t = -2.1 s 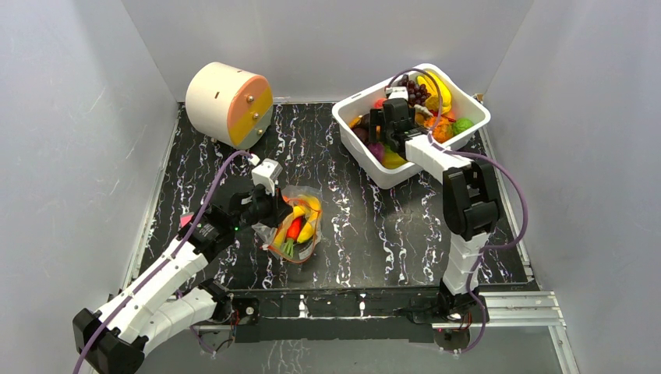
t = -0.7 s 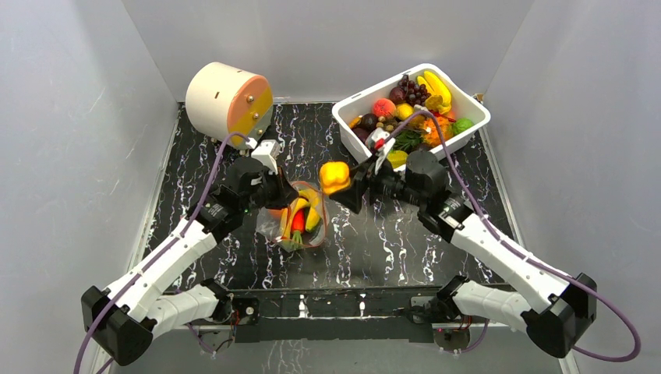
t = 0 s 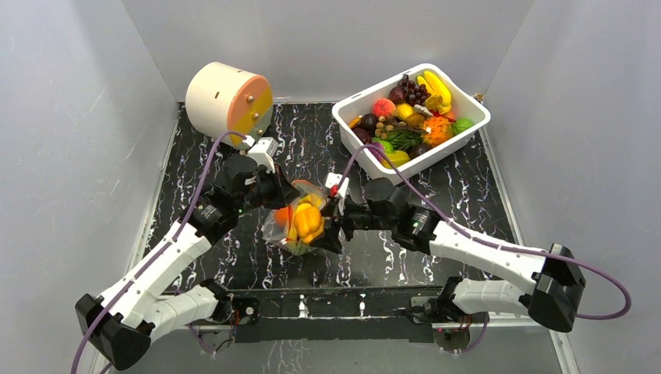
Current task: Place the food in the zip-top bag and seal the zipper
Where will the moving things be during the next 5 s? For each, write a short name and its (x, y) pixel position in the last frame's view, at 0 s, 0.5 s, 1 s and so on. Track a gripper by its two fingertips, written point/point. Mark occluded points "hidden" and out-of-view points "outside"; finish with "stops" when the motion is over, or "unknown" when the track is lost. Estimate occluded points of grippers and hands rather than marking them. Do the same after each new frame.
clear zip-top bag with orange zipper: (294, 217) (292, 217) (289, 217) (285, 215) (281, 214) (286, 210) (292, 206) (298, 202) (302, 199) (298, 204) (293, 209)
yellow bell pepper: (308, 221) (306, 218) (302, 215) (291, 218) (279, 221) (285, 218) (290, 215) (296, 212) (301, 210) (299, 216) (296, 223)
yellow banana: (294, 219) (293, 221) (290, 223) (281, 223) (272, 223) hidden hidden hidden hidden hidden hidden
yellow banana: (313, 209) (310, 208) (306, 208) (298, 209) (291, 211) hidden hidden hidden hidden hidden hidden
robot's left gripper: (299, 191)/(299, 191) (301, 194)/(301, 194) (304, 195)/(304, 195) (303, 194)/(303, 194) (295, 194)/(295, 194) (291, 193)/(291, 193) (292, 194)/(292, 194) (291, 193)/(291, 193) (284, 189)/(284, 189) (268, 177)/(268, 177) (289, 203)/(289, 203)
robot's right gripper: (310, 241)/(317, 217) (305, 232)/(316, 209) (299, 230)/(312, 210) (291, 238)/(301, 218) (278, 237)/(290, 212) (291, 229)/(304, 209) (309, 213)/(317, 207) (309, 213)/(309, 213) (300, 169)/(300, 169) (287, 178)/(287, 178) (304, 194)/(307, 192)

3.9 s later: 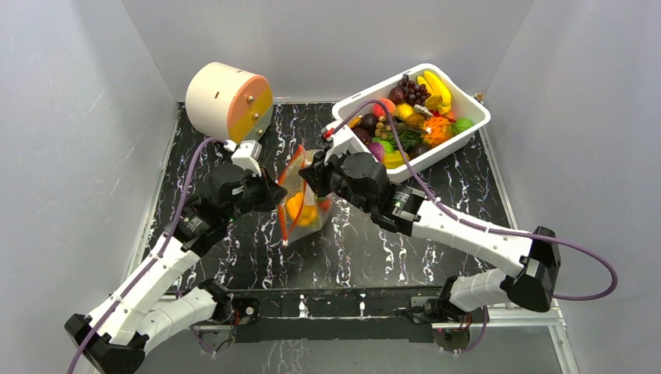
clear zip-top bag with orange zipper: (303, 198) (298, 203) (294, 209) (289, 214) (285, 219) stops
yellow bell pepper: (302, 210) (299, 216) (296, 222) (294, 228) (291, 234) stops
robot's left gripper: (286, 190)/(286, 190) (265, 174)/(265, 174) (287, 203)/(287, 203) (296, 207)/(296, 207) stops
robot's right gripper: (300, 170)/(300, 170) (288, 174)/(288, 174) (303, 195)/(305, 193) (315, 178)/(328, 168) (354, 132)/(369, 125) (376, 132)/(388, 126) (391, 128)/(400, 118) (399, 131)/(404, 122) (399, 130)/(402, 125) (402, 122)/(403, 121) (405, 105)/(405, 105)

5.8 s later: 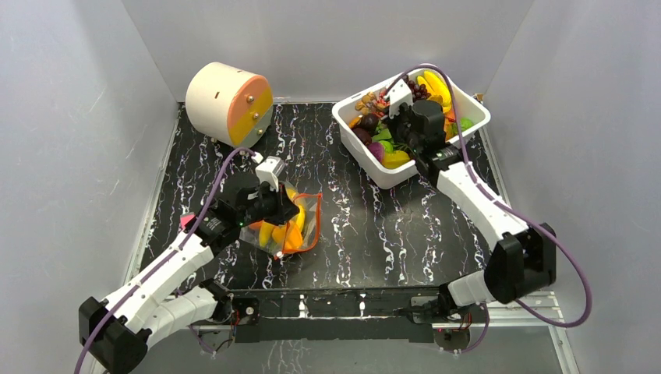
clear zip-top bag with orange zipper: (283, 220) (285, 217) (287, 215) (295, 213) (298, 214) (301, 216) stops
yellow bell pepper: (291, 236) (294, 232) (297, 229) (304, 226) (307, 229) (309, 233) (310, 236) (308, 238) (310, 239) (312, 240) (317, 237)
brown longan bunch on twigs: (371, 104) (361, 133) (352, 164) (348, 205) (336, 217) (327, 223) (323, 221) (319, 219) stops
yellow banana: (268, 228) (271, 227) (275, 225) (284, 224) (285, 226) (286, 227) (287, 227) (286, 228) (289, 230) (289, 232) (293, 233)
yellow banana: (297, 211) (299, 210) (301, 208) (310, 207) (312, 207) (313, 207) (312, 206) (311, 206) (312, 207) (313, 210) (317, 212)
orange fruit: (257, 222) (258, 220) (261, 218) (269, 215) (271, 216) (273, 216) (275, 216) (276, 216) (278, 219) stops
robot's left gripper: (299, 208)/(299, 208) (297, 198)/(297, 198) (300, 192)/(300, 192) (307, 191)/(307, 191) (310, 195)/(310, 195) (313, 200)/(313, 200) (315, 205)/(315, 205) stops
robot's right gripper: (389, 116)/(389, 116) (371, 139)/(371, 139) (364, 180)/(364, 180) (359, 212)/(359, 212) (345, 227)/(345, 227) (336, 226)/(336, 226) (330, 227)/(330, 227) (324, 222)/(324, 222) (324, 220)/(324, 220) (313, 220)/(313, 220) (312, 211)/(312, 211)

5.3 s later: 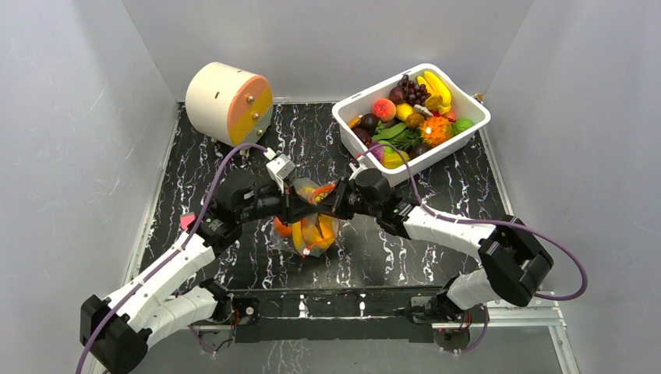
yellow bell pepper: (320, 233) (319, 230) (318, 230) (316, 230) (315, 231) (314, 231) (312, 231) (311, 231) stops
robot's left gripper: (317, 208)/(317, 208) (316, 210)/(316, 210) (306, 201)/(306, 201) (305, 199)/(305, 199) (305, 199)/(305, 199) (299, 197)/(299, 197) (298, 187)/(298, 187) (306, 189)/(306, 189) (308, 190)/(308, 190) (307, 190)/(307, 190) (294, 165)/(294, 165)
robot's right gripper: (314, 208)/(314, 208) (310, 204)/(310, 204) (311, 200)/(320, 201) (323, 202)/(334, 200) (323, 209)/(329, 207) (330, 185)/(330, 185) (322, 169)/(322, 169) (314, 184)/(318, 184) (322, 180)/(330, 180) (328, 191)/(329, 191) (301, 178)/(301, 178)

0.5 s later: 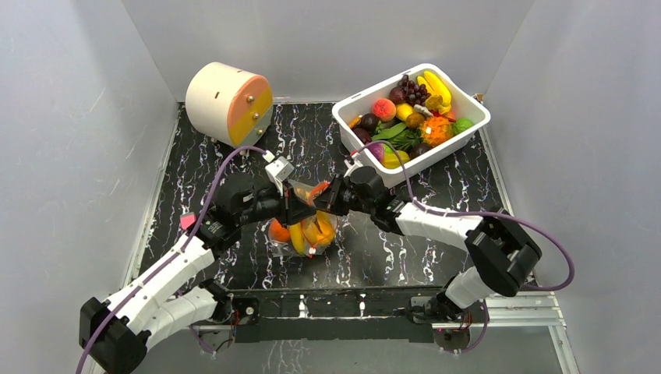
yellow bell pepper: (319, 230) (318, 230) (316, 230) (315, 231) (314, 231) (312, 231) (311, 231) (310, 231) stops
yellow banana: (322, 217) (321, 216) (320, 215) (319, 214) (318, 213) (317, 212) (316, 211) (315, 210) stops
robot's left gripper: (316, 210)/(316, 210) (306, 201)/(306, 201) (305, 199)/(305, 199) (305, 199)/(305, 199) (299, 197)/(299, 197) (298, 187)/(298, 187) (306, 189)/(306, 189) (308, 190)/(308, 190) (307, 190)/(307, 190) (294, 165)/(294, 165) (301, 197)/(301, 197)
robot's right gripper: (310, 204)/(310, 204) (311, 200)/(320, 201) (323, 202)/(334, 200) (323, 209)/(328, 207) (330, 185)/(330, 185) (322, 169)/(322, 169) (314, 184)/(318, 184) (322, 180)/(330, 180) (328, 192)/(329, 191) (301, 178)/(301, 178) (317, 191)/(317, 191)

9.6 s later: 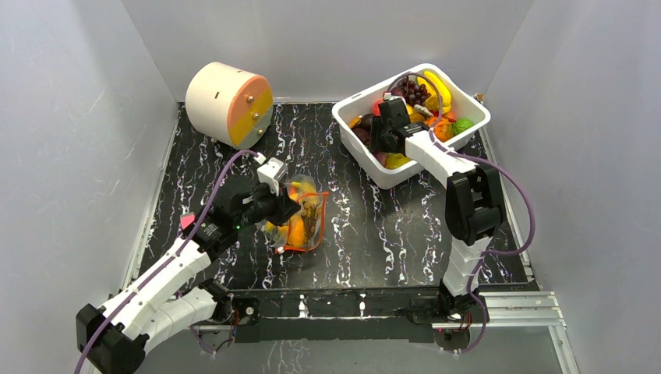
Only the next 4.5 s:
clear zip-top bag with orange zipper: (293, 215) (293, 215) (293, 214) (294, 212) (297, 210) (303, 211) (309, 211) (308, 213) stops
yellow bell pepper: (295, 231) (295, 231) (295, 230) (297, 228) (304, 225) (308, 229) (322, 228) (320, 229) (316, 231) (313, 235)
brown longan bunch on twigs: (311, 215) (311, 215) (311, 212) (312, 209) (314, 207) (321, 213) (332, 214) (330, 214) stops
purple onion: (380, 156) (384, 156) (389, 145) (381, 147) (345, 178) (320, 203) (315, 204) (310, 205) stops
yellow banana: (278, 221) (278, 221) (276, 219) (278, 217) (285, 215) (291, 217) (298, 219) (297, 222) (295, 225) (296, 228)
yellow banana: (305, 200) (305, 200) (305, 200) (306, 199) (309, 200) (313, 203) (320, 204) (320, 204) (320, 204) (324, 207)
orange fruit: hidden hidden hidden hidden (273, 208) (282, 210) (286, 216) stops
robot's left gripper: (299, 205)/(300, 205) (299, 205)/(300, 205) (299, 204)/(300, 204) (300, 189)/(301, 189) (304, 182)/(305, 182) stops
robot's right gripper: (374, 147)/(386, 147) (381, 144)/(392, 144) (389, 132)/(401, 132) (386, 127)/(398, 128) (343, 164)/(353, 163) (313, 194)/(322, 193) (314, 190)/(323, 189) (315, 190)/(331, 187) (322, 207)/(334, 193) (326, 230)/(327, 221)

